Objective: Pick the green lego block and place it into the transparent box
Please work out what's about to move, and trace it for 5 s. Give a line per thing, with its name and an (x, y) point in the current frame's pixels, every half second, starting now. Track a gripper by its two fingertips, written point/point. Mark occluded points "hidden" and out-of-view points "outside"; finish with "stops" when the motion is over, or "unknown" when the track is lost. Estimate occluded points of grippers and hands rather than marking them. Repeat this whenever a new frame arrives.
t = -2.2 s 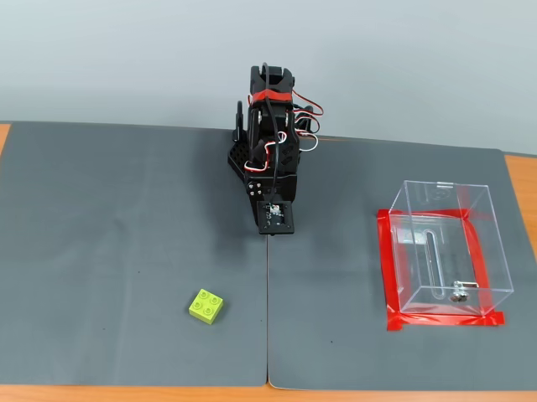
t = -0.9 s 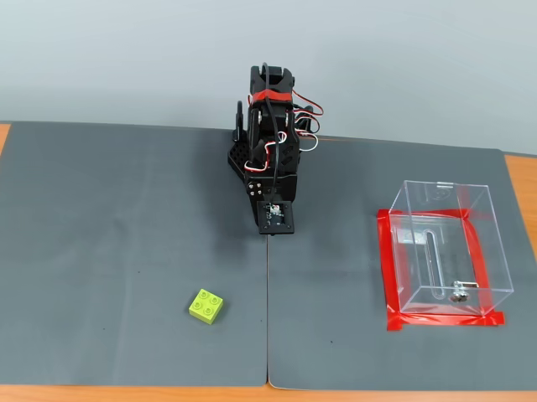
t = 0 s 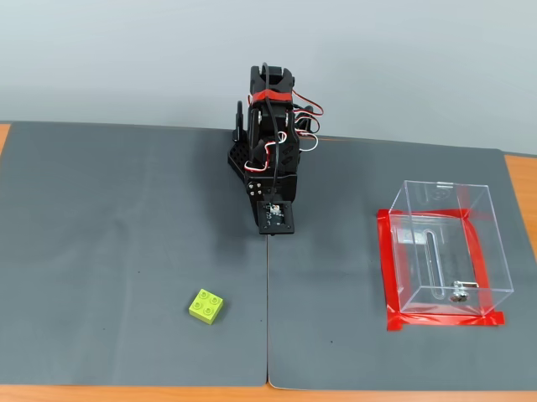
gripper: (268, 235)/(267, 235) (268, 235)/(267, 235) (273, 247)/(272, 247) (278, 263)/(277, 263) (242, 283)/(241, 283) (214, 292)/(210, 290) (222, 302)/(190, 295) (224, 312)/(191, 305) (230, 319)/(197, 313) (220, 311)/(188, 303) (221, 314)/(189, 306)

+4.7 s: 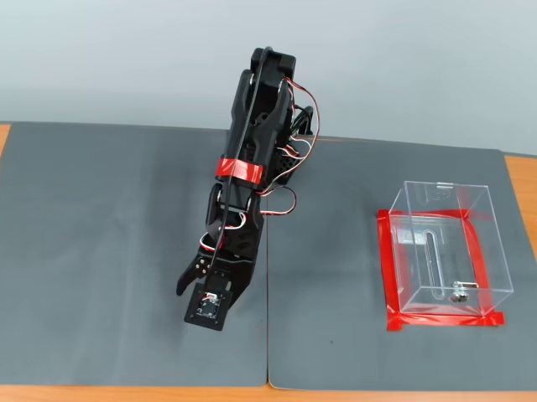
green lego block: hidden hidden (206, 307) (206, 307) (205, 307) (200, 301) (216, 279) (321, 259) (402, 226) (447, 212) (451, 229)
gripper: (222, 312)/(190, 304) (221, 314)/(189, 307) (222, 310)/(191, 302) (223, 310)/(197, 304) (217, 310)/(202, 306) (214, 303)/(198, 299) (224, 275)/(207, 270) (301, 262)/(283, 263) (426, 206)/(417, 216) (444, 204)/(437, 214) (448, 220)/(442, 231)

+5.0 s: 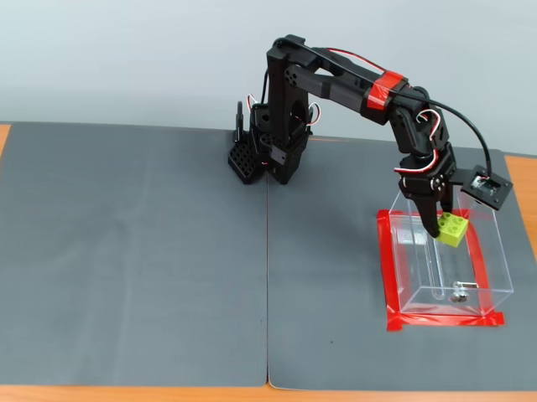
green lego block: (451, 229) (442, 262) stops
gripper: (448, 220)/(442, 231) (451, 217)/(439, 238) (451, 216)/(445, 227) (397, 208)/(396, 209) (329, 184)/(329, 184) (297, 203)/(297, 203) (292, 231)/(292, 231) (282, 243)/(282, 244) (281, 238)/(280, 238) stops

